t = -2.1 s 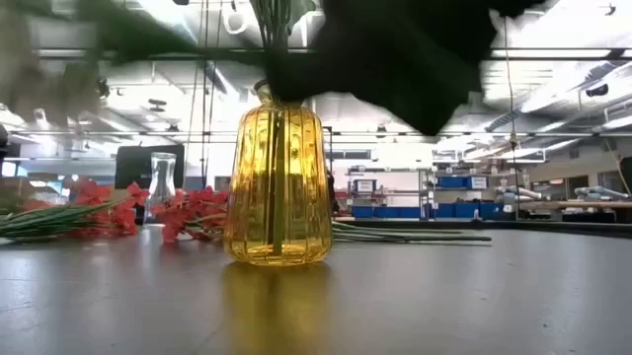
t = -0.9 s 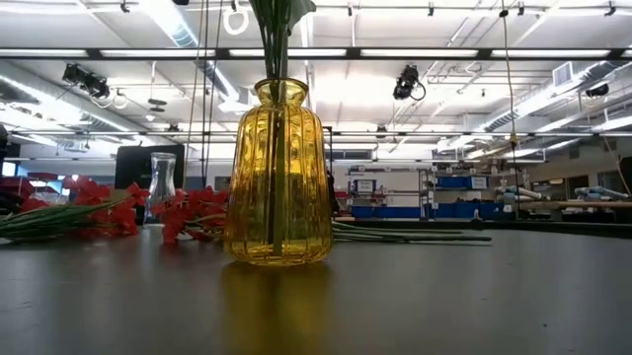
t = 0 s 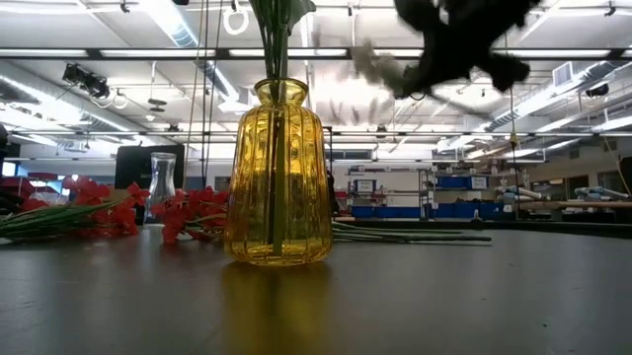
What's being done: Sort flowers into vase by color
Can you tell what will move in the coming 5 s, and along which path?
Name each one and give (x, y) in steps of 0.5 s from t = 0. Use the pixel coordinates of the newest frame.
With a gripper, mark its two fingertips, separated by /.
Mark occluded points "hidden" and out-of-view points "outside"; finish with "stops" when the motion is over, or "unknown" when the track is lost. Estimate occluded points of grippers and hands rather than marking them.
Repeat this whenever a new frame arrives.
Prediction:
pale pink flower sprig: (395, 75) (427, 213) (440, 225) (442, 227) (432, 220) (420, 211) (383, 146) (376, 44) (452, 49) (426, 28) hidden
robot's right gripper: (408, 90)/(410, 91) (447, 208)/(451, 209) (451, 221)/(473, 226) (444, 226)/(473, 234) (424, 239)/(448, 235) (429, 232)/(431, 232) (380, 150)/(382, 151) (373, 32)/(373, 35) outside outside outside

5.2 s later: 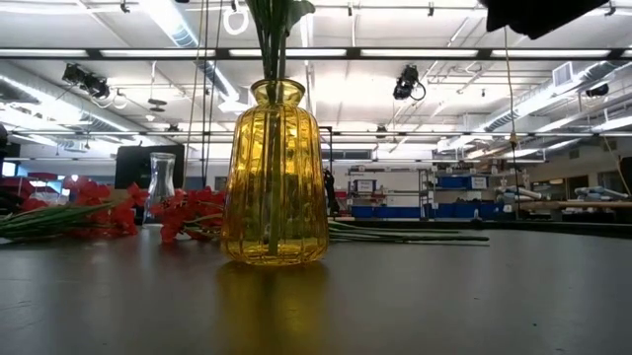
yellow ribbed glass vase: (275, 176) (278, 174) (293, 175) (300, 175) (300, 175) (301, 174) (303, 174) (297, 171) stops
pale pink flower sprig: hidden (304, 41) (303, 61) (307, 69) (308, 78) (309, 94) (311, 110) (303, 104) (309, 109) stops
bunch of green flower stems: (274, 113) (278, 111) (288, 112) (292, 111) (292, 111) (293, 111) (295, 111) (289, 108) stops
robot's right gripper: outside outside outside outside outside outside outside/(296, 13) outside/(291, 28) outside/(306, 16) (385, 66)/(351, 91) (410, 42)/(401, 73)

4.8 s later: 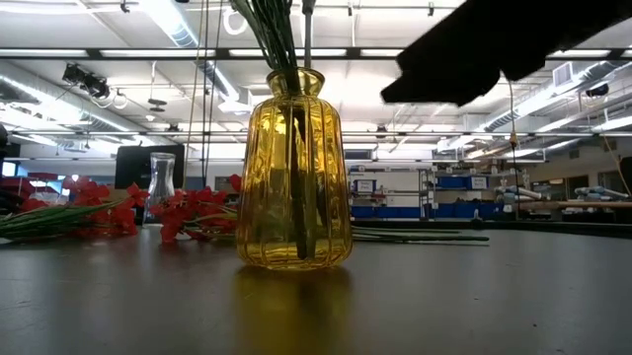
robot's left gripper: outside outside outside outside (198, 30)/(203, 0) (114, 96)/(136, 82) (23, 122)/(57, 114) outside outside outside outside
robot's right gripper: (403, 67)/(385, 98) (430, 12)/(425, 64) (446, 53)/(442, 91) (410, 60)/(417, 96) (404, 73)/(413, 107) (408, 106)/(422, 131) (418, 119)/(434, 142) (419, 118)/(434, 143) (422, 115)/(437, 141) (424, 111)/(439, 139) (429, 106)/(443, 135)

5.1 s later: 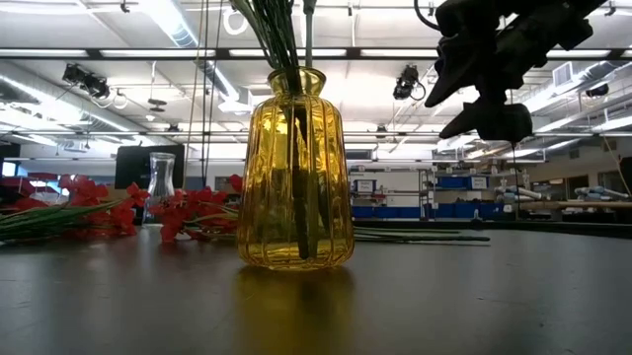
flower with round pale bud: hidden (38, 112) (102, 91) (194, 66) (276, 47) (343, 33) (347, 38) (352, 43) (361, 44) (389, 29) (383, 26)
robot's left gripper: outside outside (132, 84)/(133, 83) (230, 31)/(230, 30) outside outside outside outside (293, 4)/outside outside outside
robot's right gripper: (429, 106)/(443, 136) (426, 96)/(439, 128) (423, 72)/(435, 109) (380, 37)/(387, 71) outside/(367, 1) outside/(342, 0) outside outside outside outside outside

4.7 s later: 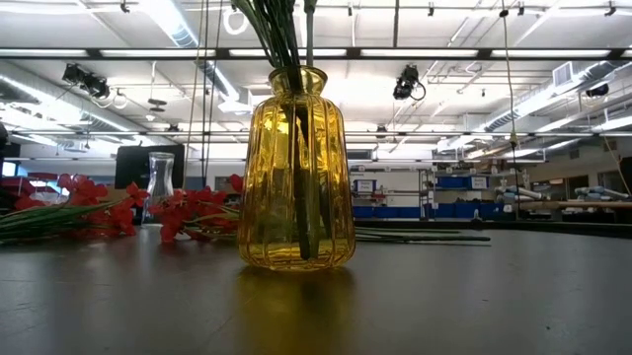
flower with round pale bud: (396, 22) (374, 30) (350, 8) (321, 29) (309, 49) (308, 69) (302, 90) (302, 107) stops
robot's right gripper: outside outside outside outside outside outside outside outside outside (587, 88)/(577, 114) outside

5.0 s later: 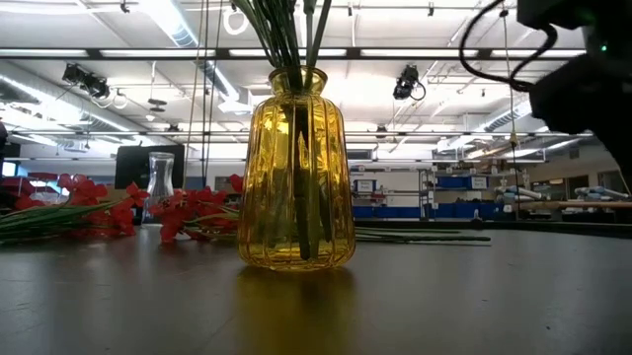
long-stemmed flower with slender bud: hidden hidden hidden hidden hidden (523, 185) (352, 108) (301, 84) (232, 73) (190, 68) (187, 69)
robot's right gripper: outside outside outside outside outside (485, 169)/(487, 169) (346, 100)/(347, 101) (288, 72)/(288, 72) (219, 52)/(219, 53) (178, 55)/(178, 56) (177, 60)/(177, 60)

